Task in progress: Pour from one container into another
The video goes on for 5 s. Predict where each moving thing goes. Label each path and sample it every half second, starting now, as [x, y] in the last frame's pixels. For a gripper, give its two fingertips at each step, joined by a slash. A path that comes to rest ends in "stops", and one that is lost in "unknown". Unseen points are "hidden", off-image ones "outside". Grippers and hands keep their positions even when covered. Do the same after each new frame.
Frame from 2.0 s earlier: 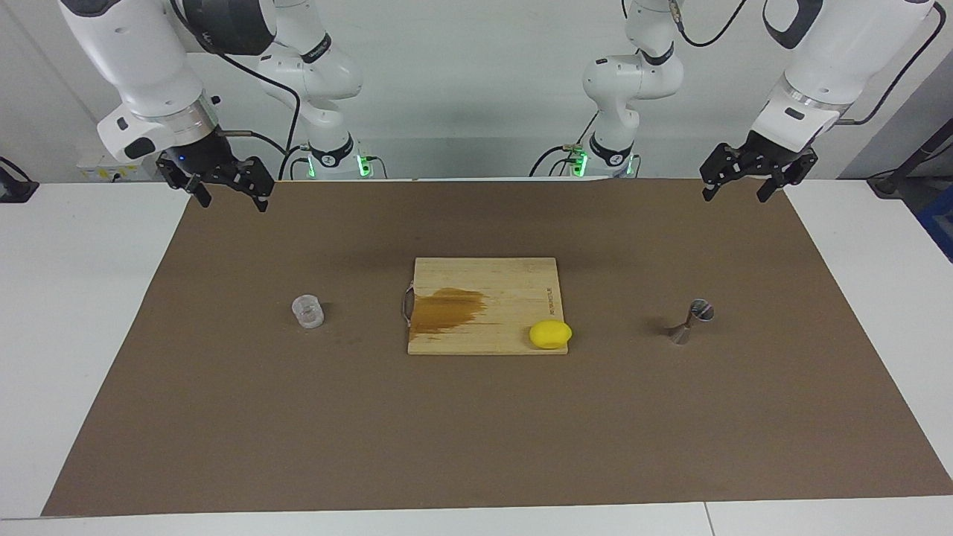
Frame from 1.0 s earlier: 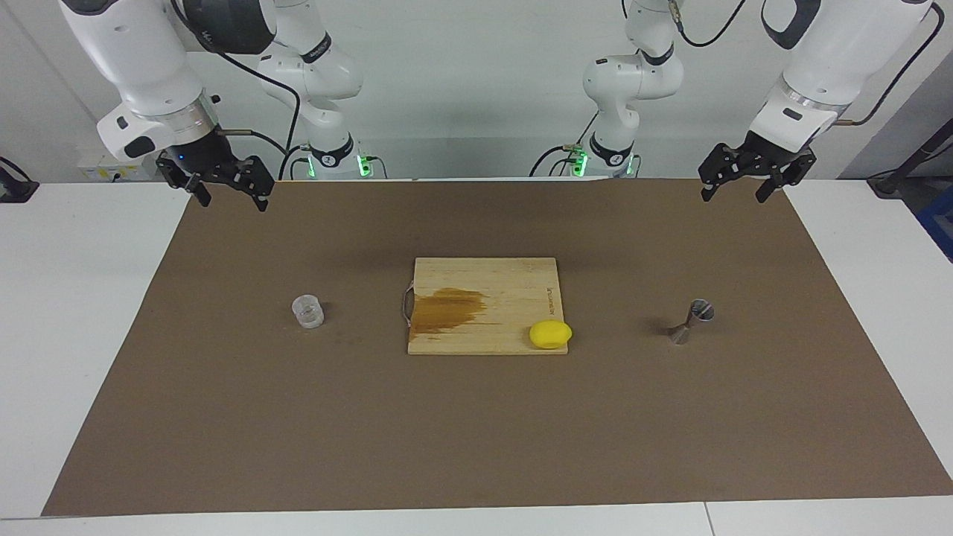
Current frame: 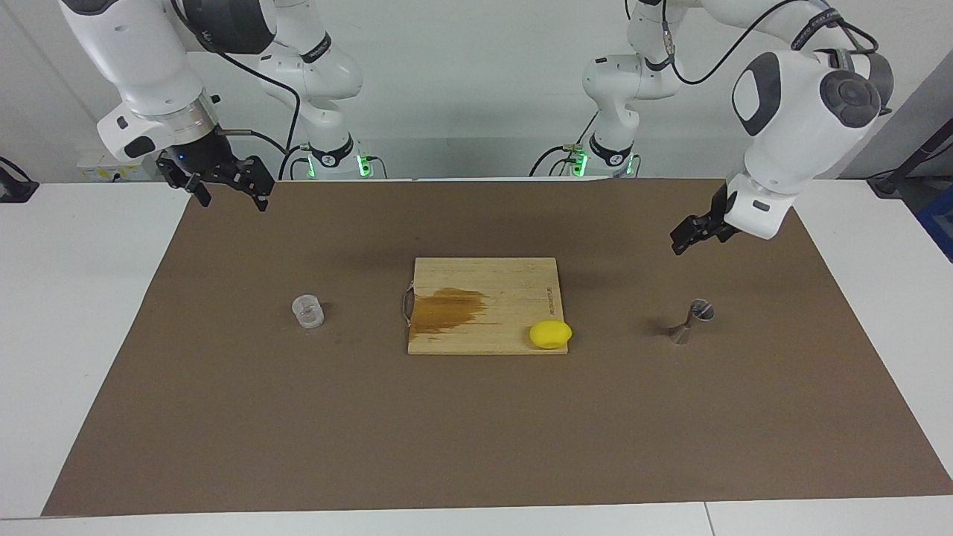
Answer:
metal jigger: [691, 322] [691, 322] [691, 322] [691, 322] [691, 322] [691, 322] [689, 322] [682, 323] [608, 311] [509, 298] [458, 306]
robot's left gripper: [678, 259]/[713, 244] [716, 294]/[706, 262] [755, 312]/[713, 285] [725, 313]/[687, 285] [728, 319]/[688, 293] [725, 323]/[686, 297] [709, 323]/[687, 309] [707, 323]/[685, 308] [628, 310]/[608, 290] [508, 297]/[490, 279] [456, 310]/[441, 292]

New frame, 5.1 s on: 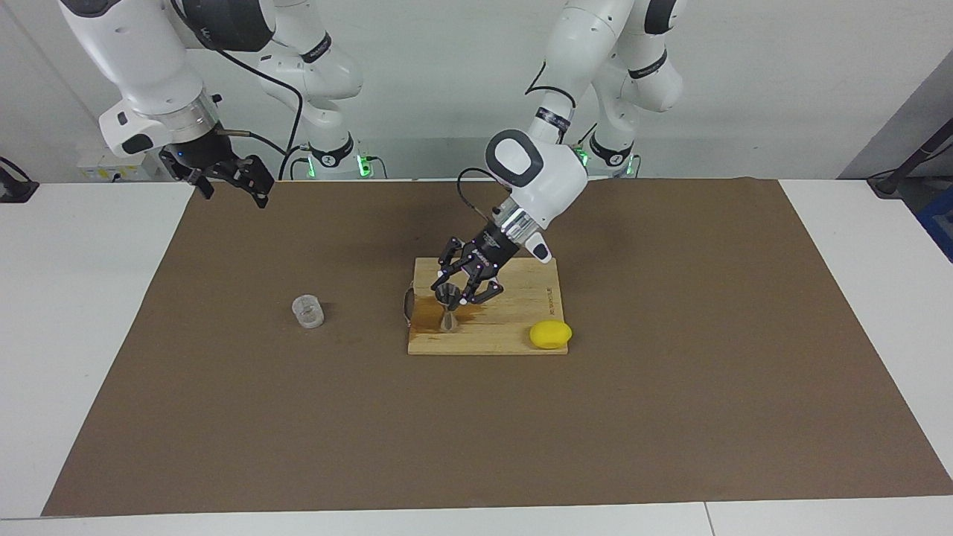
small clear cup: [307, 311] [307, 311] [307, 311] [307, 311] [307, 311] [307, 311] [307, 311] [307, 311] [311, 310] [339, 309] [391, 307]
robot's left gripper: [450, 310]/[434, 292] [445, 309]/[431, 292] [446, 311]/[432, 294] [446, 311]/[432, 294] [455, 315]/[430, 286] [474, 297]/[442, 263] [608, 310]/[564, 282] [726, 329]/[682, 308] [748, 301]/[733, 274] [741, 257]/[766, 241] [716, 211]/[758, 206]
robot's right gripper: [212, 195]/[262, 203] [228, 200]/[265, 224] [254, 224]/[269, 258] [276, 267]/[276, 306] [288, 289]/[282, 327] [283, 295]/[279, 330] [304, 297]/[300, 331] [313, 298]/[308, 331] [315, 307]/[311, 326] [358, 306]/[352, 326] [396, 307]/[390, 327]

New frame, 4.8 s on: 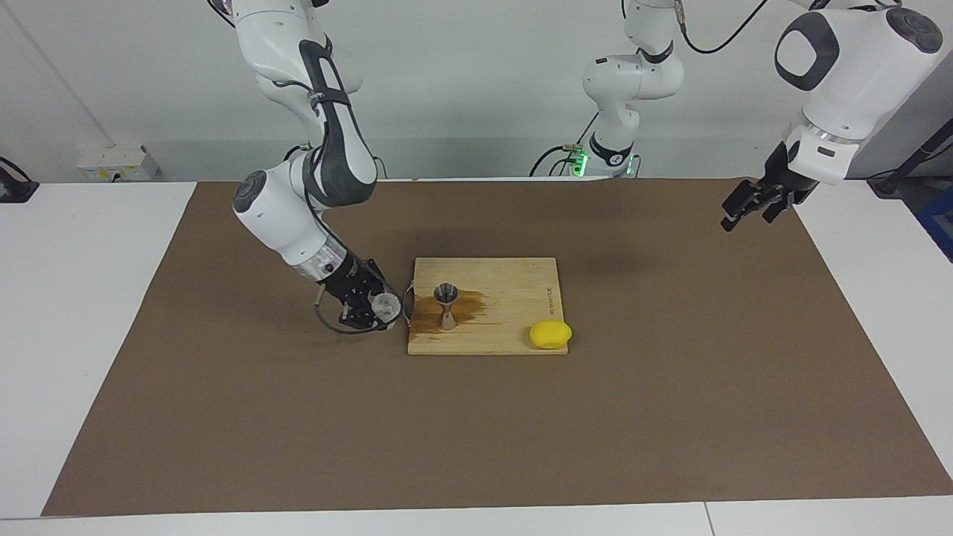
small clear cup: [386, 310] [404, 301] [410, 297] [413, 297] [416, 296] [417, 295] [419, 293] [423, 290] [425, 288] [424, 289] [417, 293]
robot's left gripper: [729, 225]/[767, 217] [715, 193]/[762, 190] [715, 189]/[763, 188] [711, 189]/[760, 188] stops
robot's right gripper: [389, 308]/[383, 328] [402, 300]/[399, 321] [414, 291]/[416, 310] [412, 291]/[417, 310] [415, 291]/[424, 308] [417, 291]/[428, 307] [418, 291]/[431, 306] [419, 290]/[432, 305] [427, 286]/[439, 301] [425, 286]/[435, 303] [419, 288]/[425, 306]

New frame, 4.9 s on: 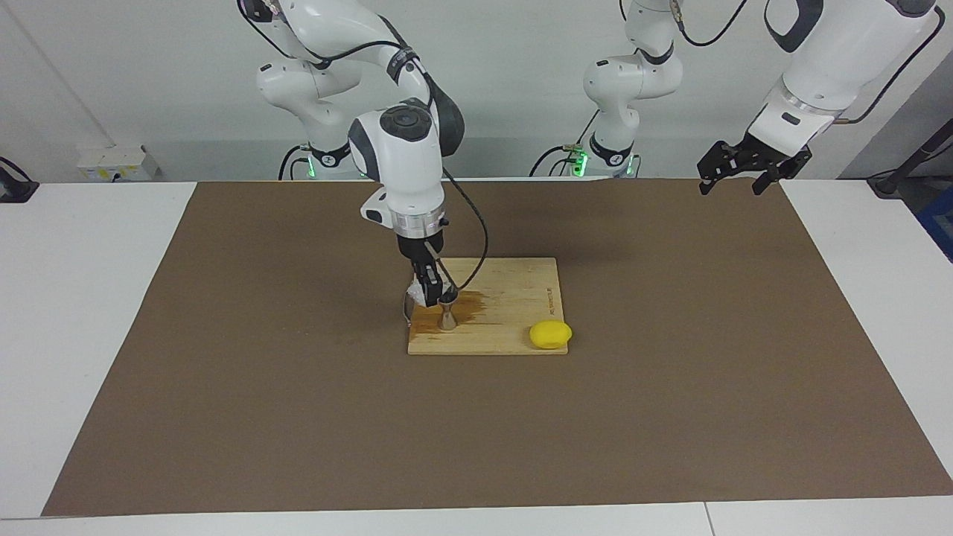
small clear cup: [420, 292] [405, 296] [344, 304] [301, 308] [292, 308] stops
robot's right gripper: [421, 287]/[428, 305] [396, 297]/[397, 317] [341, 307]/[337, 328] [302, 304]/[298, 324] [298, 306]/[295, 325] [301, 303]/[298, 322] [301, 300]/[297, 325] [268, 289]/[261, 322] [233, 276]/[248, 300] [253, 269]/[291, 280] [249, 243]/[296, 251]

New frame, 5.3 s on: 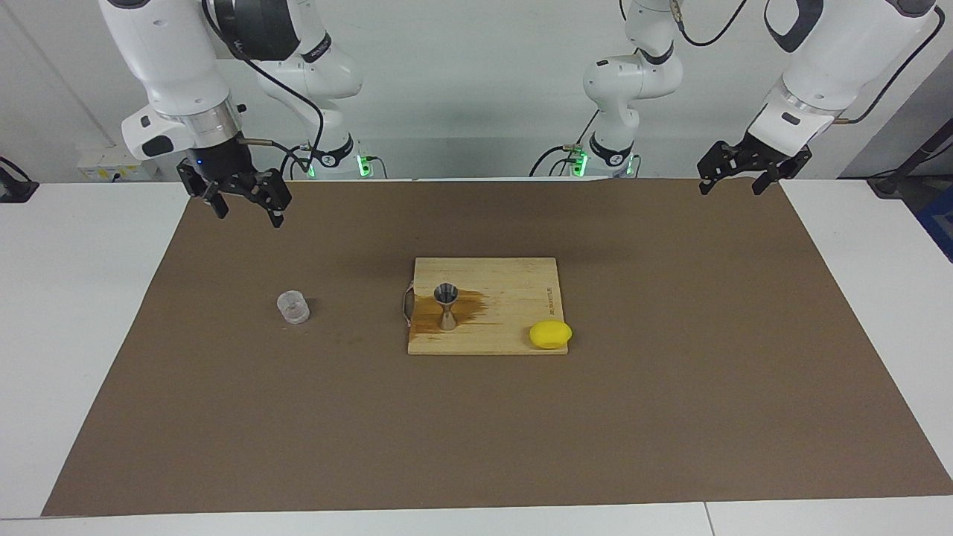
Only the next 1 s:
robot's right gripper: [227, 217]/[278, 225] [218, 194]/[270, 202] [219, 192]/[271, 200]

